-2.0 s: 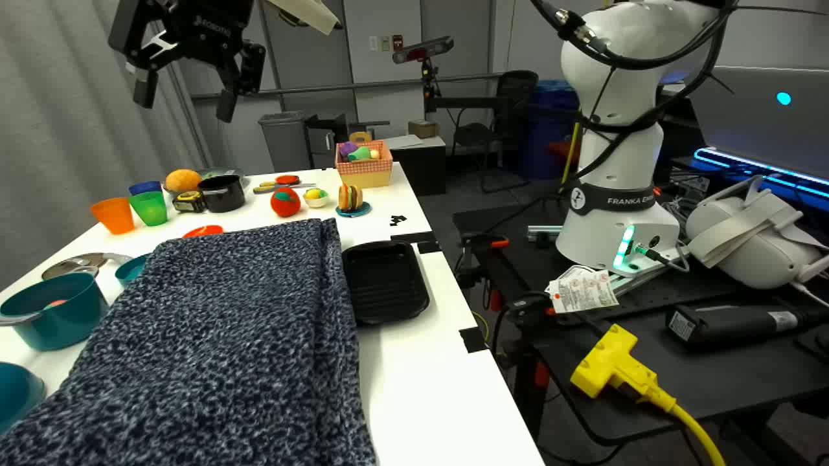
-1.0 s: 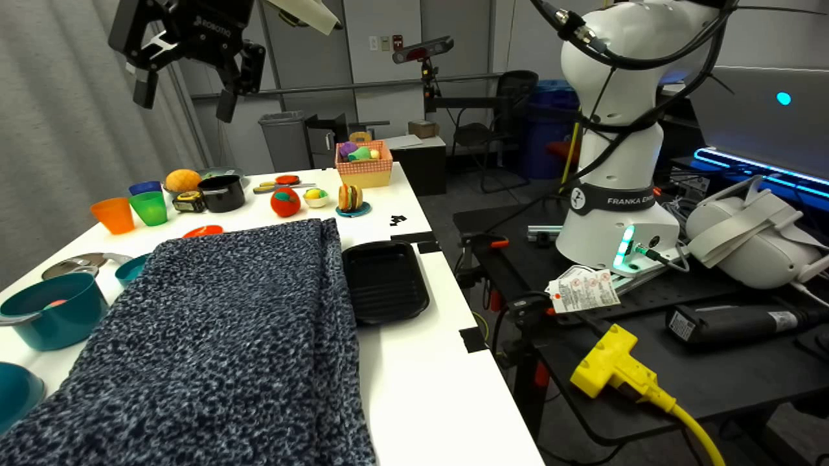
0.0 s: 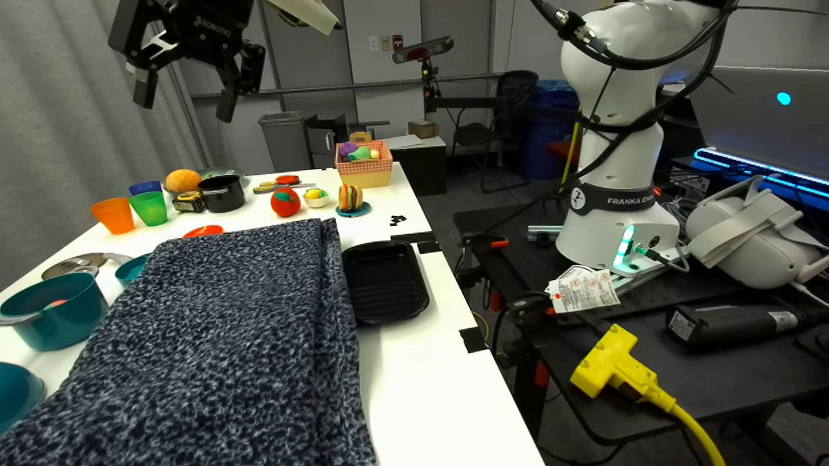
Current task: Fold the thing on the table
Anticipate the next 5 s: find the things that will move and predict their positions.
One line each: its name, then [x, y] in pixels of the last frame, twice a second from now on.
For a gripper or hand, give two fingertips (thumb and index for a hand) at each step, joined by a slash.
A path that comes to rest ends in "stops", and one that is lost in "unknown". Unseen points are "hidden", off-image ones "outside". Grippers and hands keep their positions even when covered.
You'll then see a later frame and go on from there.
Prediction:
gripper: [223, 120]/[150, 107] [223, 120]/[150, 107] [239, 137]/[173, 131] [292, 184]/[242, 193] [306, 195]/[259, 208] [319, 216]/[281, 237] [352, 245]/[331, 277] [348, 246]/[335, 282] [366, 291]/[379, 327] [369, 319]/[393, 353] [363, 335]/[398, 369]

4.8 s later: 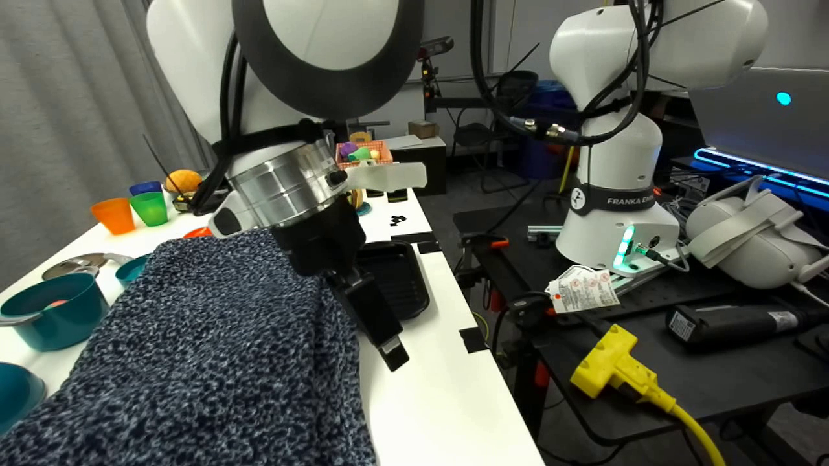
gripper: [369, 326]/[397, 360] [344, 363]/[389, 401] [285, 390]/[345, 433] [265, 389]/[331, 428] [266, 397]/[336, 436] [263, 402]/[336, 438] [266, 404]/[338, 439] [255, 383]/[321, 420] [241, 415]/[309, 452] outside outside

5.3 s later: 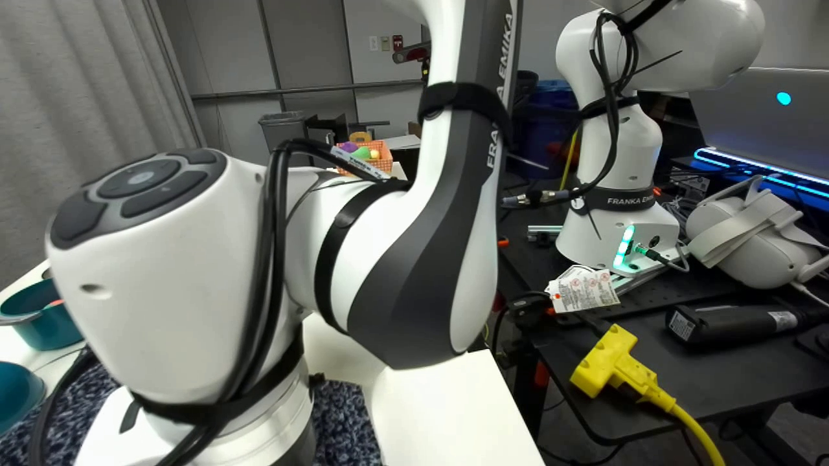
dark speckled knit blanket: [214, 356] [209, 353] [204, 351] [198, 347] [213, 330] [242, 310] [256, 308] stops
gripper: outside outside [258, 377]/[260, 381] [244, 300]/[244, 303] [286, 221]/[285, 222] [351, 164]/[351, 165] [358, 156]/[355, 163] [342, 160]/[346, 173] [307, 207]/[328, 235] [260, 213]/[254, 245] [252, 221]/[240, 251]

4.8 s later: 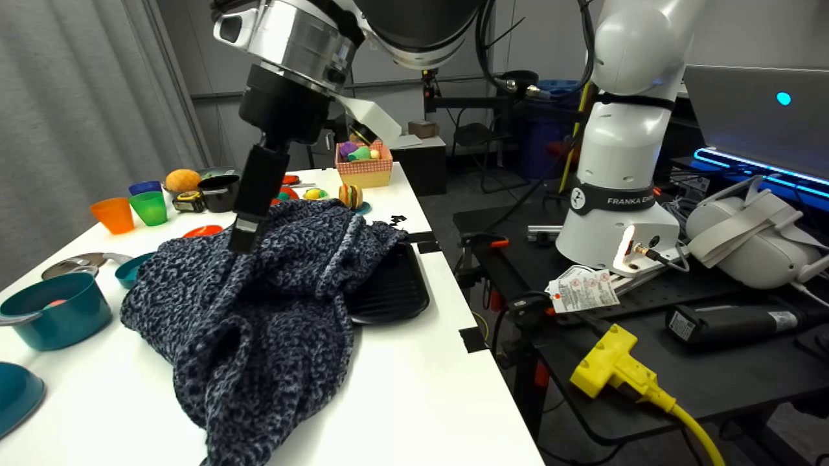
dark speckled knit blanket: [256, 308] [256, 308] [256, 308] [256, 308] [256, 308] [255, 309] [253, 311] [247, 283] [241, 255] [237, 230] [237, 222]
gripper: [252, 220]/[241, 250] [272, 233]/[264, 265] [299, 276]/[291, 313] [295, 326]/[275, 374] [263, 388]/[225, 458] [201, 399]/outside [169, 398]/[147, 429] [111, 258]/[109, 260] [134, 139]/[132, 140] [180, 104]/[178, 105] [196, 96]/[195, 96]

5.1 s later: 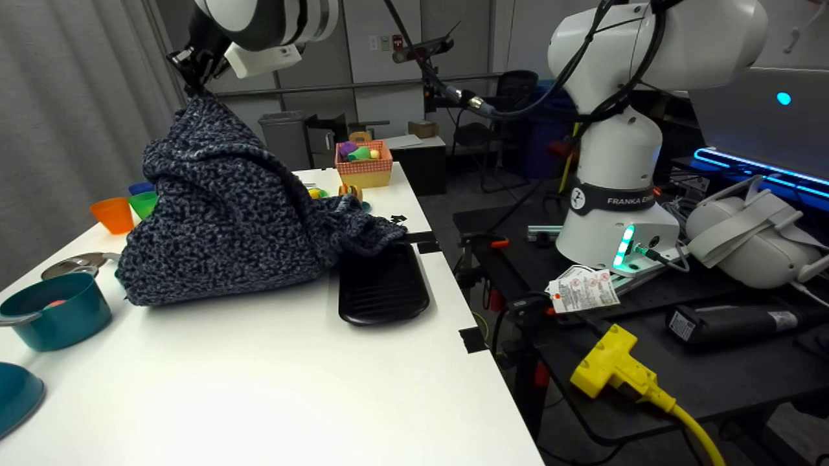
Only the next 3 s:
dark speckled knit blanket: [237, 221] [232, 220] [237, 229] [238, 229] [248, 249] [251, 256] [251, 256]
human hand: outside [773, 4]/[749, 28] [786, 1]/[753, 20] [798, 0]/[761, 14] outside outside outside
gripper: [191, 91]/[189, 92] [151, 85]/[149, 86] [182, 119]/[178, 121] [194, 117]/[169, 128] [207, 103]/[176, 120] [227, 72]/[205, 93] [202, 67]/[176, 85]

